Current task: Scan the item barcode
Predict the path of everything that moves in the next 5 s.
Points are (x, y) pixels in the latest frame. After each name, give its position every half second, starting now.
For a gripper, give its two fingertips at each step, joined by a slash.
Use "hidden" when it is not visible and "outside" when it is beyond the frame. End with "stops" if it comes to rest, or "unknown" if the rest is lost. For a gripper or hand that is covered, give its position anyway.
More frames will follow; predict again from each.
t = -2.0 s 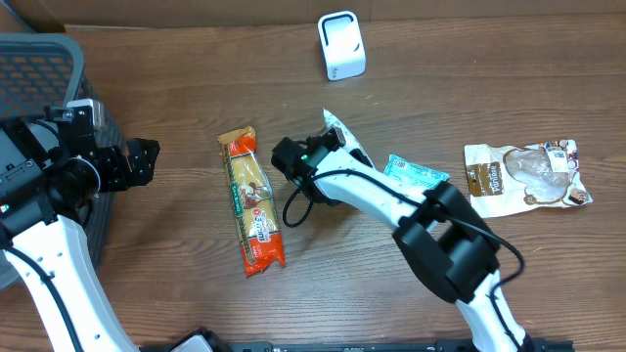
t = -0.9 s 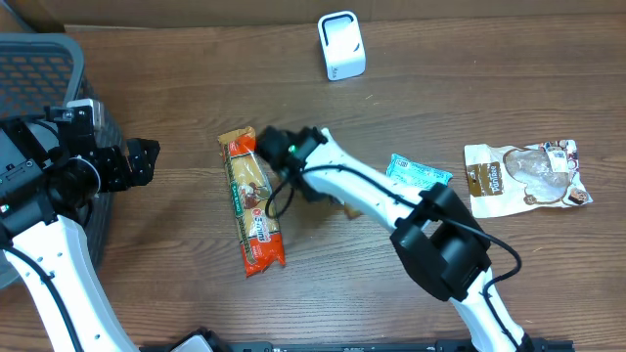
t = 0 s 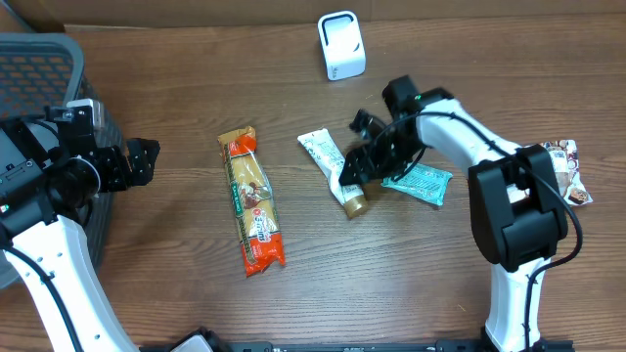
white tube with gold cap: (334, 173) (321, 178) (338, 168) (330, 178) (327, 183) (327, 184) (332, 189) (339, 183) (340, 183) (344, 185) (330, 190)
robot's right gripper: (342, 184)/(364, 178) (339, 192)/(340, 191) (356, 174)/(357, 174) (336, 200)/(353, 187) (305, 188)/(327, 177) (332, 235)/(354, 226) (363, 155)/(389, 144) (351, 160)/(377, 155) (335, 192)/(353, 191) (353, 182)/(361, 181) (317, 207)/(344, 193)

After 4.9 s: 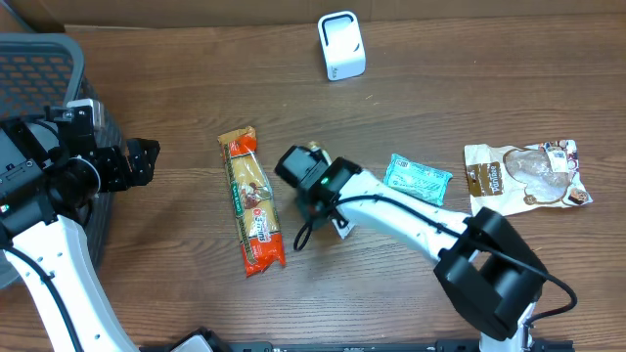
white tube with gold cap: (330, 190) (332, 191) (332, 191) (332, 191) (341, 171) (352, 134) (356, 122) (384, 20) (377, 8) (354, 27) (358, 34)
robot's right gripper: (316, 210)/(343, 195) (335, 180)/(374, 168) (321, 211)/(352, 199) (334, 208)/(338, 207) (343, 187)/(343, 186) (355, 163)/(355, 163) (357, 150)/(357, 149) (393, 70)/(394, 69) (392, 20)/(392, 19) (376, 43)/(376, 42) (380, 51)/(381, 50)

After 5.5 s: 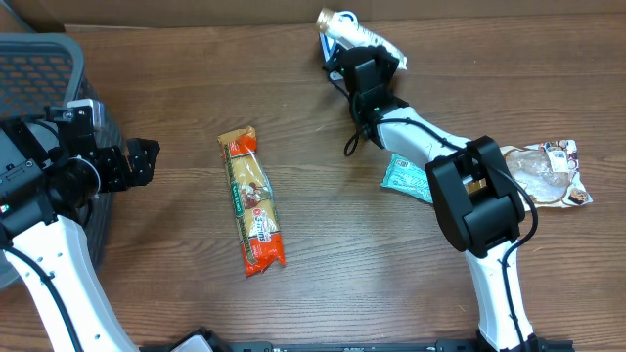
white tube with gold cap: (362, 40) (357, 31) (447, 96) (386, 165) (411, 178) (472, 166) (478, 166) (462, 166) (448, 167) stops
teal wipes packet: (417, 180) (417, 180) (417, 180) (417, 180) (424, 180) (493, 176) (502, 171) stops
beige and brown snack pouch: (527, 178) (527, 178) (527, 178) (527, 178) (527, 178) (572, 180) (578, 179) stops
robot's right gripper: (382, 54)/(382, 54) (386, 54)/(386, 53) (439, 129)/(440, 129) (388, 185)/(388, 184) (416, 196)/(417, 196) (473, 185)/(480, 185) (479, 170)/(519, 173) (431, 93)/(470, 101) (312, 167)/(338, 158) (272, 197)/(299, 188) (256, 213)/(280, 203)

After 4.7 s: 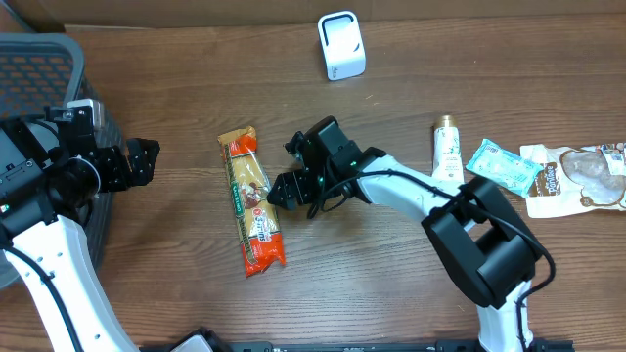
orange spaghetti packet: (251, 200) (251, 200) (248, 204) (315, 179) (361, 184) (356, 193) (349, 196) (349, 196) (349, 196) (349, 195) (352, 191)
robot's right gripper: (270, 201)/(295, 193) (250, 214)/(271, 207) (257, 216)/(261, 215) (313, 190)/(316, 189) (372, 197)/(374, 196) (338, 218)/(358, 206) (318, 210)/(348, 195) (360, 191)/(392, 183) (355, 206)/(379, 203) (353, 210)/(367, 208) (371, 200)/(374, 199)

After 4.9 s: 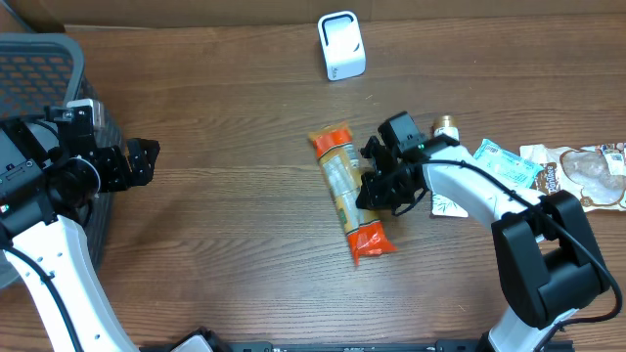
orange spaghetti packet: (351, 193) (354, 184) (346, 192) (341, 198) (341, 197) (348, 183) (344, 178) (323, 200) (323, 200) (323, 194) (339, 143)
robot's right gripper: (362, 205)/(365, 205) (360, 200)/(364, 198) (339, 221)/(368, 202) (356, 198)/(390, 185) (358, 237)/(371, 230) (363, 224)/(369, 221) (358, 222)/(364, 216) (348, 242)/(373, 218) (340, 238)/(366, 216) (348, 237)/(353, 233) (334, 184)/(338, 182)

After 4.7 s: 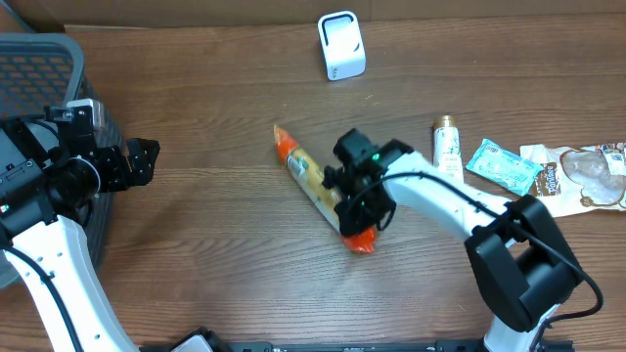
orange spaghetti packet: (324, 191) (350, 112) (365, 75) (371, 26) (374, 23) (377, 34) (373, 36) (360, 34) (409, 44) (496, 95) (468, 148)
robot's right gripper: (346, 228)/(351, 224) (350, 163)/(353, 162) (362, 143)/(366, 142) (377, 55)/(385, 52) (403, 52)/(407, 48) (411, 64)/(415, 60) (411, 67)/(415, 63) (395, 87)/(398, 82) (436, 85)/(445, 81) (497, 152)/(505, 153) (466, 184)/(498, 182)

